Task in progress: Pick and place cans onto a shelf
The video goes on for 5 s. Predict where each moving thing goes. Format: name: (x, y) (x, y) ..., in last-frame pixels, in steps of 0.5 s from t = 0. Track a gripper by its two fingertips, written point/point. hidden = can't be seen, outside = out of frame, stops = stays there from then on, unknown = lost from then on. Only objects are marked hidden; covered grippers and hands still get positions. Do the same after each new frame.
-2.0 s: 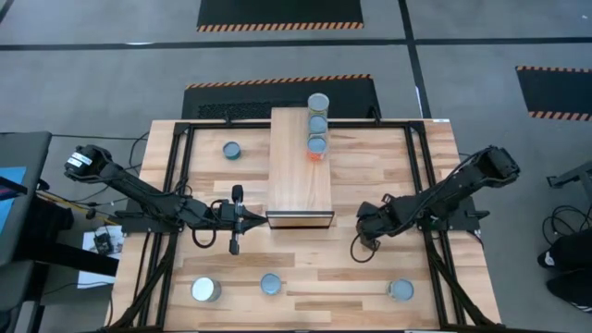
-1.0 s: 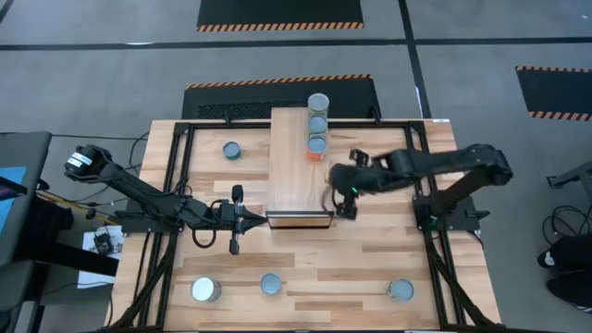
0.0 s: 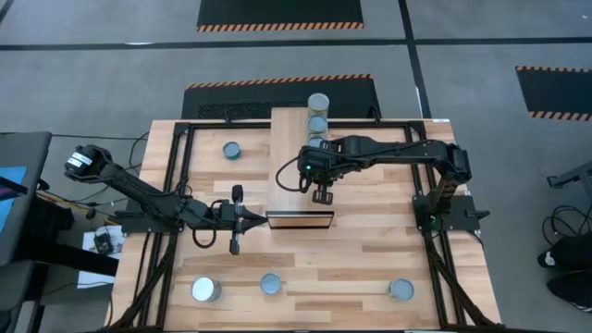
robot's left gripper: (268, 220)/(268, 220) (268, 220)/(268, 220) (268, 220)/(268, 220) (268, 220)/(268, 220) (268, 222)/(268, 222) (267, 237)/(267, 237) (243, 253)/(243, 255) (220, 291)/(225, 297) (207, 293)/(213, 301) (209, 290)/(214, 296) (215, 290)/(215, 290)
robot's right gripper: (316, 179)/(316, 177) (314, 178)/(314, 173) (321, 184)/(321, 183) (320, 179)/(320, 178) (326, 196)/(326, 196) (339, 220)/(339, 220) (343, 231)/(343, 231) stops

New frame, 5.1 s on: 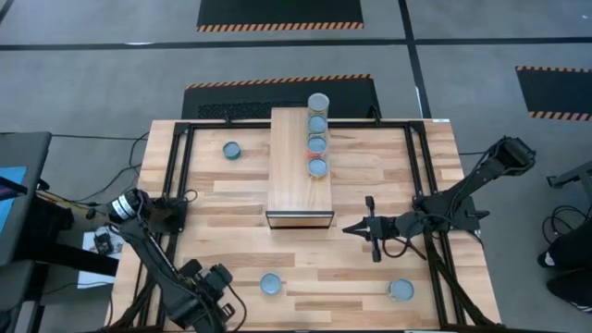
large can with blue-yellow label: hidden hidden (238, 153) (263, 122) (287, 114) (292, 113) stops
robot's left gripper: (216, 288)/(216, 288) (223, 242)/(223, 242) (233, 163)/(233, 163) (257, 115)/(257, 115) (284, 107)/(284, 107) (288, 111)/(288, 111) (292, 111)/(292, 112) (290, 109)/(290, 109) (284, 126)/(284, 126) (284, 122)/(284, 122) (287, 120)/(287, 120)
robot's right gripper: (343, 231)/(343, 231) (344, 231)/(344, 231) (338, 217)/(338, 217) (335, 192)/(335, 192) stops

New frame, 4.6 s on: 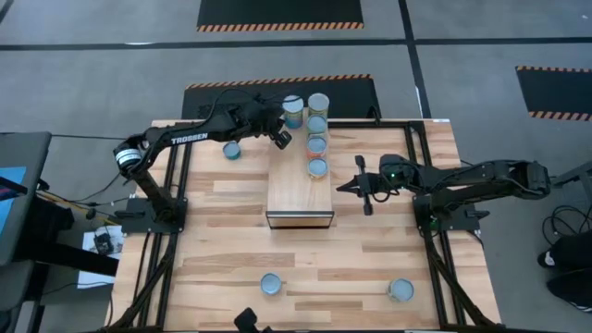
can with pale green label: (400, 290) (400, 290) (400, 290) (400, 290) (400, 290) (400, 290) (400, 290) (400, 290) hidden (369, 261) (310, 193)
robot's left gripper: (284, 122)/(284, 122) (287, 119)/(287, 119) (283, 120)/(283, 120) (270, 146)/(270, 146) (268, 179)/(268, 179) (266, 184)/(266, 184) (266, 184)/(266, 184) (266, 183)/(266, 183) (266, 183)/(266, 183) (259, 169)/(259, 169) (250, 161)/(250, 161)
robot's right gripper: (337, 189)/(337, 189) (337, 189)/(337, 189) (337, 189)/(337, 189) (336, 190)/(336, 189) (339, 213)/(339, 213) (382, 263)/(381, 259) (409, 296)/(410, 288) (401, 305)/(404, 293) (397, 292)/(398, 289) (377, 277)/(377, 276) (314, 185)/(314, 184)

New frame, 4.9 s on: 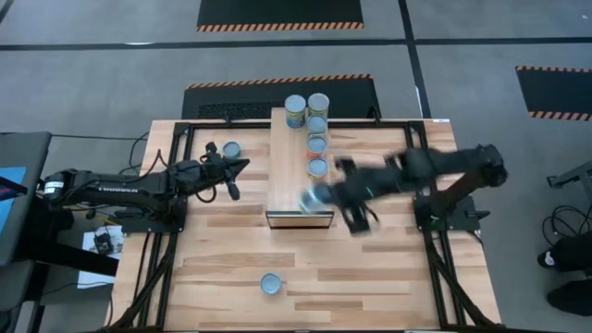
can with pale green label: (313, 199) (299, 168) (290, 147) (291, 144) (292, 140) stops
robot's left gripper: (250, 161)/(250, 161) (252, 156)/(252, 156) (253, 154)/(253, 154) (253, 154)/(253, 154) (254, 156)/(254, 156) (254, 156)/(254, 156) (254, 157)/(254, 157) (254, 157)/(254, 157) (259, 160)/(259, 160) (288, 164)/(288, 164) (300, 150)/(300, 150)
robot's right gripper: (326, 206)/(326, 205) (297, 153)/(297, 153) (297, 150)/(297, 149) (298, 146)/(298, 145) (299, 143)/(299, 142) (297, 143)/(296, 139) (296, 142)/(295, 139) (297, 145)/(296, 139) (303, 150)/(303, 150) (316, 166)/(316, 166) (323, 174)/(323, 174)

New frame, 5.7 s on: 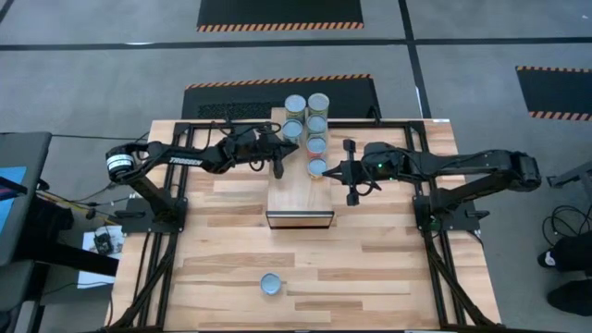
robot's left gripper: (298, 146)/(298, 146) (285, 142)/(285, 142) (287, 139)/(287, 139) (289, 144)/(289, 144) (264, 180)/(264, 180) (258, 241)/(259, 242) (261, 266)/(264, 273) (263, 266)/(267, 273) (266, 271)/(270, 278) (264, 269)/(266, 274) (267, 271)/(267, 271)
robot's right gripper: (322, 175)/(322, 175) (322, 175)/(322, 175) (322, 175)/(322, 175) (324, 179)/(324, 179) (340, 177)/(340, 177) (350, 178)/(350, 178) (350, 182)/(350, 182) (350, 190)/(350, 190) stops

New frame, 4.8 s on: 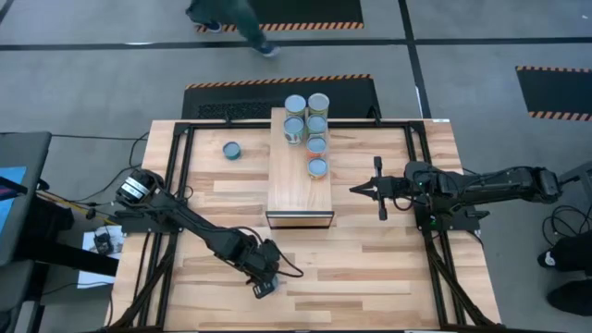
can with orange patterned label: (269, 282) (273, 272) (285, 184) (288, 161) (286, 156) (286, 157) (286, 157) (288, 155) (293, 152) stops
robot's left gripper: (265, 274)/(266, 275) (270, 260)/(270, 261) (276, 175)/(276, 175) (280, 153)/(280, 153) (280, 147)/(281, 148) (282, 139)/(284, 142) (278, 173)/(278, 173) (281, 161)/(281, 161) (285, 159)/(285, 159) (287, 157)/(287, 157) (259, 155)/(259, 155)

